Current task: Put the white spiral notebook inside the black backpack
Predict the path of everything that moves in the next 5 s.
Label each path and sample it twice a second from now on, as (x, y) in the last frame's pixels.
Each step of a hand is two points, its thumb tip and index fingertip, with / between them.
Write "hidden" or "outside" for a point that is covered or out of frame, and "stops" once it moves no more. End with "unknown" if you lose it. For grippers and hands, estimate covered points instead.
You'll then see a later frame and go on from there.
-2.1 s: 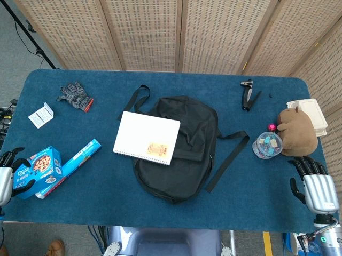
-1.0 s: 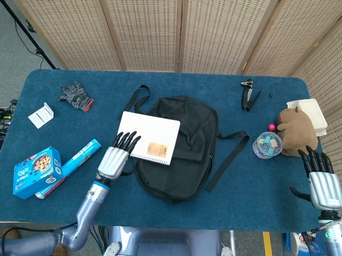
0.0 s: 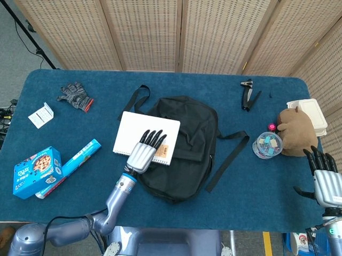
white spiral notebook: (147, 138) (145, 135) (142, 131) (135, 128) (130, 124) (130, 119) (128, 117) (124, 116) (121, 116) (116, 117) (111, 118)
left robot hand: (157, 164)/(166, 134) (156, 155)/(166, 129) (148, 146)/(158, 130) (137, 140)/(144, 131) (131, 133)/(137, 125) (130, 124)/(136, 114) (127, 122)/(133, 111) (124, 121)/(129, 110) (120, 121)/(125, 111) (115, 122)/(119, 111) (106, 124)/(111, 113)
right robot hand: (294, 187)/(304, 149) (293, 188)/(303, 150) (290, 190)/(298, 152) (276, 194)/(277, 156) (248, 200)/(238, 164) (216, 212)/(201, 178) (196, 208)/(180, 184) (195, 202)/(180, 181) (190, 194)/(181, 178) (189, 188)/(183, 175) (192, 178)/(185, 164)

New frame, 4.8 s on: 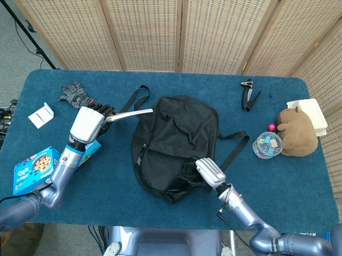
white spiral notebook: (114, 117) (107, 118) (104, 133) (99, 150) (123, 174) (157, 184) (158, 190) (164, 189) (170, 182) (170, 172) (171, 163)
left robot hand: (111, 123)/(115, 112) (99, 125)/(103, 114) (90, 142)/(94, 131) (83, 162)/(87, 150) (104, 182)/(111, 175) (137, 187)/(149, 183) (138, 187)/(148, 184) (145, 187)/(155, 185) (153, 183)/(164, 181) (156, 172)/(166, 169) (158, 163)/(167, 159)
right robot hand: (191, 185)/(183, 171) (193, 168)/(188, 155) (196, 156)/(193, 145) (199, 146)/(196, 136) (198, 147)/(196, 137) (201, 148)/(197, 138) (201, 147)/(196, 137) (198, 151)/(193, 139) (196, 156)/(191, 143) (194, 163)/(189, 150) (195, 167)/(190, 154)

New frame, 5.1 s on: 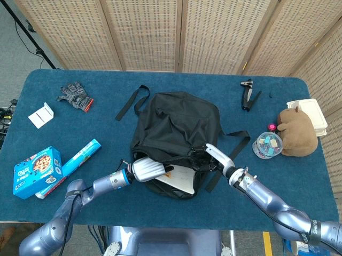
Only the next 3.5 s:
white spiral notebook: (172, 162) (173, 158) (175, 151) (177, 149) (178, 149) (178, 149) hidden hidden
left robot hand: (159, 161)/(167, 157) (161, 158)/(170, 154) (161, 154)/(169, 148) (160, 157)/(169, 148) (154, 165)/(167, 150) (133, 162)/(144, 139) (109, 139)/(117, 112) (85, 140)/(88, 99)
right robot hand: (196, 168)/(190, 155) (196, 167)/(190, 154) (197, 166)/(192, 153) (202, 159)/(197, 146) (209, 149)/(205, 137) (208, 157)/(203, 142) (201, 185)/(192, 154) (204, 202)/(192, 160)

